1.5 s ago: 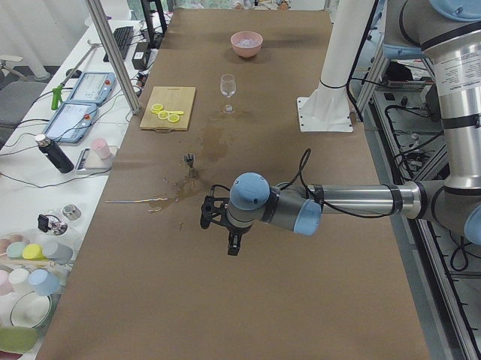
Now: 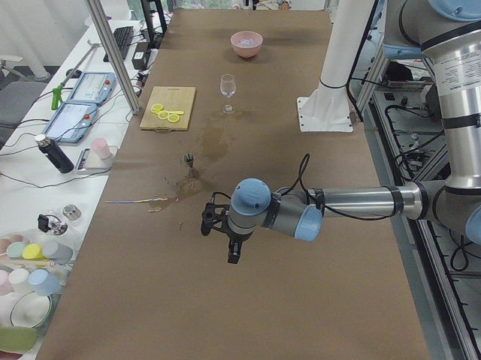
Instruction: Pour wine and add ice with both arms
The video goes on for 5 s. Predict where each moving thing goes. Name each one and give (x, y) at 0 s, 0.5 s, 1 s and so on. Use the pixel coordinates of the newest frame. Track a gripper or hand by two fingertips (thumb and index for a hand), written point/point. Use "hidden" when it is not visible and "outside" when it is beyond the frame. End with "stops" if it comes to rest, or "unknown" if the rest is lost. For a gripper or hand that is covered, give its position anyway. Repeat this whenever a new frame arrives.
robot's left gripper: (231, 257)/(235, 230) (225, 245)/(233, 219) (219, 217)/(231, 195) (201, 196)/(214, 177) (192, 192)/(204, 174) (191, 185)/(203, 169) (195, 177)/(207, 162) (197, 175)/(207, 161) (189, 170)/(198, 156) (186, 168)/(196, 155) (185, 168)/(194, 155)

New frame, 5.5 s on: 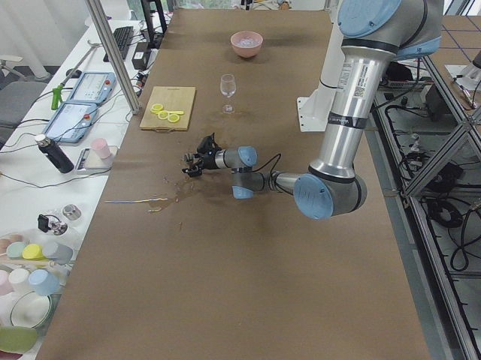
steel jigger: (190, 165) (190, 165) (190, 164) (187, 153) (184, 142) (187, 130) (189, 121) (192, 114) (195, 107) (199, 101) (204, 94)
robot's left gripper: (183, 171)/(191, 158) (181, 172)/(189, 159) (181, 169)/(186, 162) (182, 164)/(184, 161) (180, 144)/(182, 141) (182, 127)/(184, 124) (184, 125)/(186, 122) (187, 118)/(190, 115) (188, 106)/(191, 103) (190, 105)/(193, 103) (196, 95)/(199, 94)

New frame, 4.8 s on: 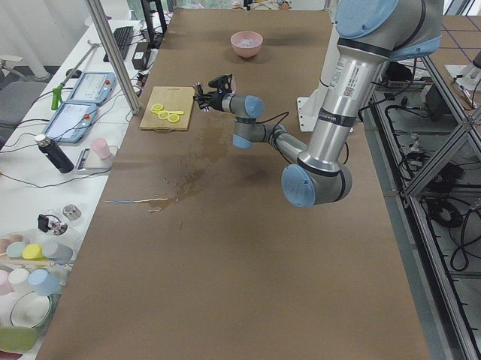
steel jigger: (201, 97) (208, 90) (214, 85) (219, 81) (222, 79) (220, 78) (218, 77) (220, 75) (221, 72) (223, 69) (213, 84)
robot's left gripper: (194, 98)/(197, 96) (200, 90)/(203, 90) (210, 85)/(213, 85) (215, 82)/(218, 83) (214, 80)/(216, 82) (213, 80)/(215, 83) (210, 79)/(212, 82) (211, 79)/(213, 82) (214, 75)/(215, 78) (215, 70)/(217, 73) (206, 79)/(209, 80)

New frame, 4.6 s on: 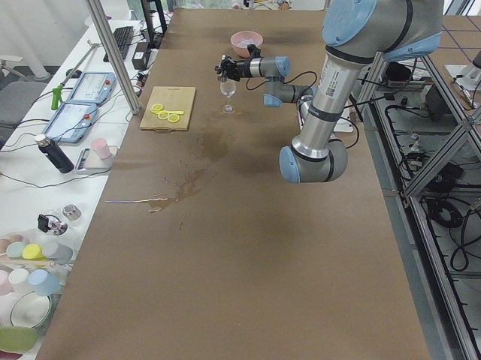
steel jigger: (223, 68) (212, 86) (200, 104) (180, 135) (161, 163) (157, 173) (152, 182) (151, 187) (148, 192) (142, 199) (135, 205)
robot's left gripper: (215, 70)/(216, 73) (205, 81)/(207, 81) (193, 107)/(194, 104) (171, 146)/(172, 143) (151, 176)/(152, 173) (145, 185)/(145, 182) (146, 192)/(147, 188) (149, 195)/(150, 192) (150, 195)/(151, 190) (150, 196)/(152, 187) (152, 196)/(155, 181)
robot's right gripper: (246, 9)/(244, 6) (244, 8)/(242, 5) (241, 5)/(238, 2) (239, 2)/outside (240, 0)/outside stops

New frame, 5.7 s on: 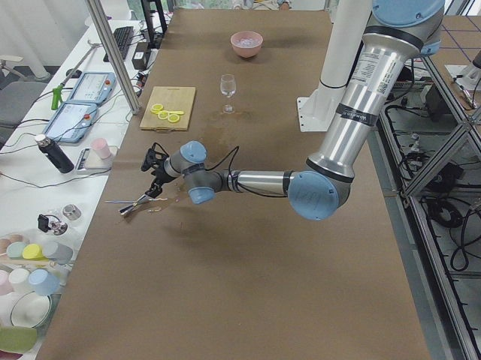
clear ice cube: (248, 41) (248, 41) (248, 41) (248, 41) (248, 41) (248, 41) (248, 41) (245, 39) (239, 40) (236, 52) (233, 64)
robot's left gripper: (147, 194)/(153, 176) (145, 208)/(152, 187) (162, 215)/(164, 194) (169, 215)/(171, 191) (169, 214)/(171, 190) (169, 215)/(171, 191) (169, 214)/(171, 191) (169, 214)/(171, 190) (174, 219)/(177, 195) (178, 238)/(185, 213) (179, 252)/(188, 227)
robot's right gripper: outside outside (244, 13)/(240, 9) (249, 34)/(243, 28) (250, 41)/(244, 36) (247, 45)/(242, 39) (246, 44)/(245, 42) (247, 41)/(245, 40) (234, 40)/(233, 38) (230, 53)/(229, 52) (230, 69)/(230, 68)

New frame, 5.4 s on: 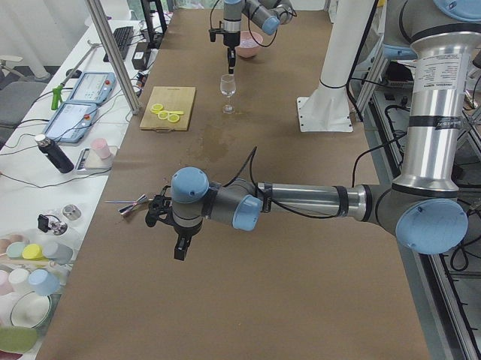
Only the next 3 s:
clear ice cube: (231, 74) (229, 75) (228, 88) stops
human hand: outside outside (365, 67)/(361, 71) outside outside (392, 132)/(386, 132) (396, 145)/(391, 147)
robot's left gripper: (182, 255)/(191, 229) (184, 257)/(193, 231) (184, 257)/(193, 231) (184, 255)/(193, 229) (187, 255)/(195, 229) (195, 273)/(201, 245) (195, 273)/(200, 244)
robot's right gripper: (230, 75)/(229, 74) (228, 76)/(228, 74) (227, 73)/(226, 67) (221, 46)/(219, 40) (222, 19)/(220, 12) (226, 10)/(223, 3) (227, 9)/(224, 3)

